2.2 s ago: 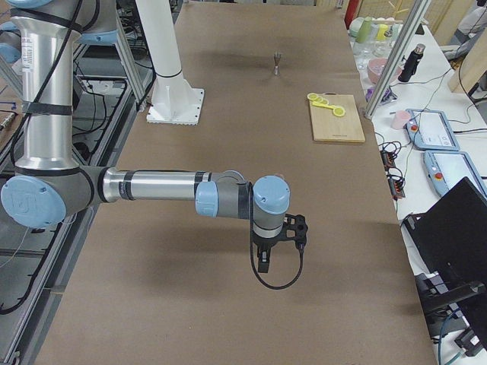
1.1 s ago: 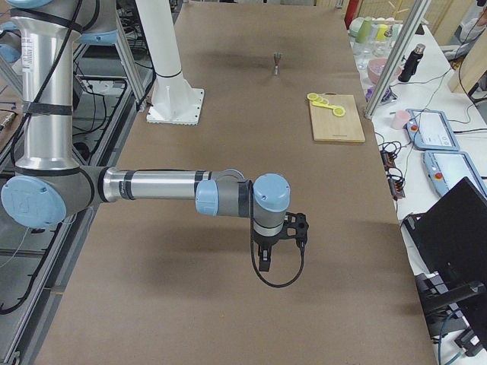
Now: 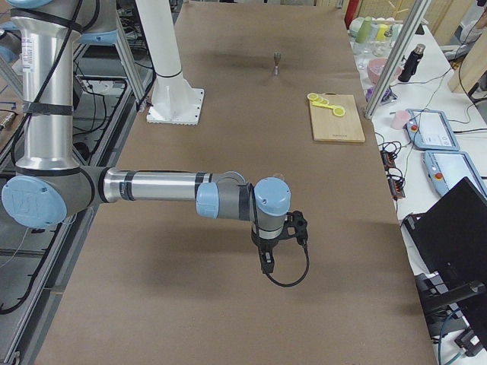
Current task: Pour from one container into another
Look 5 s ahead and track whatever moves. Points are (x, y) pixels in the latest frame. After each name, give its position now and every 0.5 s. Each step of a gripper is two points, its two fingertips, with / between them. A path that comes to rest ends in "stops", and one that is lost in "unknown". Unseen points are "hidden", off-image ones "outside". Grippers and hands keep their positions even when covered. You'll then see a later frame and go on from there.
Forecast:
robot's left gripper: outside/(264, 1) outside/(265, 1) outside outside outside outside/(279, 1) (276, 4)/(275, 9) (266, 30)/(266, 38) (265, 38)/(264, 46) (262, 45)/(262, 53) (263, 49)/(265, 58)
robot's right gripper: (261, 240)/(265, 267) (262, 228)/(268, 255) (267, 214)/(276, 239) (268, 201)/(280, 224) (269, 193)/(284, 213) (271, 192)/(289, 209) (270, 197)/(285, 217) (272, 195)/(282, 218) (271, 200)/(282, 221) (264, 204)/(278, 223) (258, 208)/(274, 225)

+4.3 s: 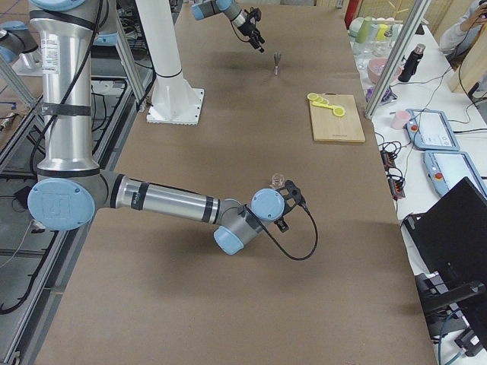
robot's left gripper: (264, 41)/(263, 50) (262, 48)/(263, 57) (266, 52)/(268, 61) (268, 58)/(270, 67) (269, 58)/(271, 67) (272, 56)/(274, 65) (276, 58)/(279, 67) (278, 59)/(282, 67) stops
robot's right gripper: (267, 202)/(281, 223) (259, 208)/(274, 226) (259, 203)/(276, 217) (268, 185)/(288, 194) (273, 176)/(293, 184) (269, 171)/(288, 181) (266, 175)/(284, 186) (265, 176)/(283, 187) stops

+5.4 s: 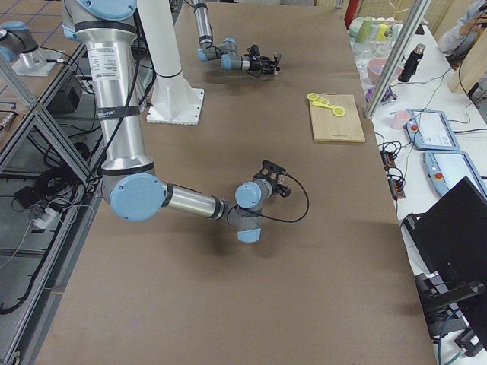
steel jigger: (277, 63) (277, 63) (277, 63) (277, 63) (279, 59) (280, 54) (282, 56) (282, 67) (279, 73) (274, 78) (268, 81)
robot's left gripper: (277, 62)/(279, 67) (278, 62)/(280, 67) (279, 62)/(280, 66) (280, 61)/(281, 65) (281, 60)/(282, 62) (284, 53)/(285, 55) (286, 57)/(285, 60) (285, 70)/(284, 72) (285, 77)/(282, 79) (276, 83)/(273, 85) (272, 87)/(269, 88)

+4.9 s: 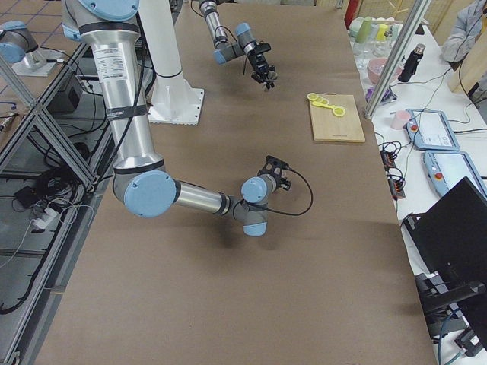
steel jigger: (269, 81) (264, 84) (258, 87) (253, 90) (252, 90) (251, 90) (251, 88) (250, 87) stops
small clear glass cup: (281, 176) (284, 166) (287, 155) (290, 145) (290, 140) (290, 134) (289, 125) (288, 117) (286, 114) stops
robot's left gripper: (273, 86)/(270, 87) (267, 89)/(264, 90) (259, 92)/(256, 93) (256, 96)/(252, 97) (255, 97)/(251, 98) (255, 98)/(251, 99) (254, 95)/(250, 96) (254, 93)/(250, 94) (254, 93)/(250, 94) (254, 92)/(250, 93) (258, 91)/(254, 92)
robot's right gripper: (276, 176)/(285, 180) (279, 166)/(289, 171) (282, 156)/(291, 161) (284, 146)/(293, 150) (284, 142)/(294, 147) (284, 132)/(294, 137) (282, 125)/(292, 129) (278, 115)/(289, 119) (277, 117)/(287, 120) (275, 120)/(285, 123) (274, 121)/(285, 122)

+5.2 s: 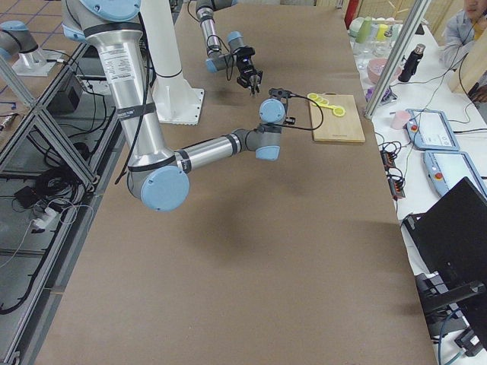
small clear glass cup: (283, 114) (284, 113) (283, 110) (280, 102) (276, 94) (271, 90) (266, 87) (261, 84) (259, 83) stops
robot's right gripper: (274, 120)/(285, 122) (275, 119)/(286, 121) (273, 114)/(284, 116) (273, 108)/(283, 110) (266, 100)/(277, 102) (258, 94)/(269, 95) (256, 89)/(267, 89) (255, 86)/(266, 86) (254, 84)/(265, 84) stops

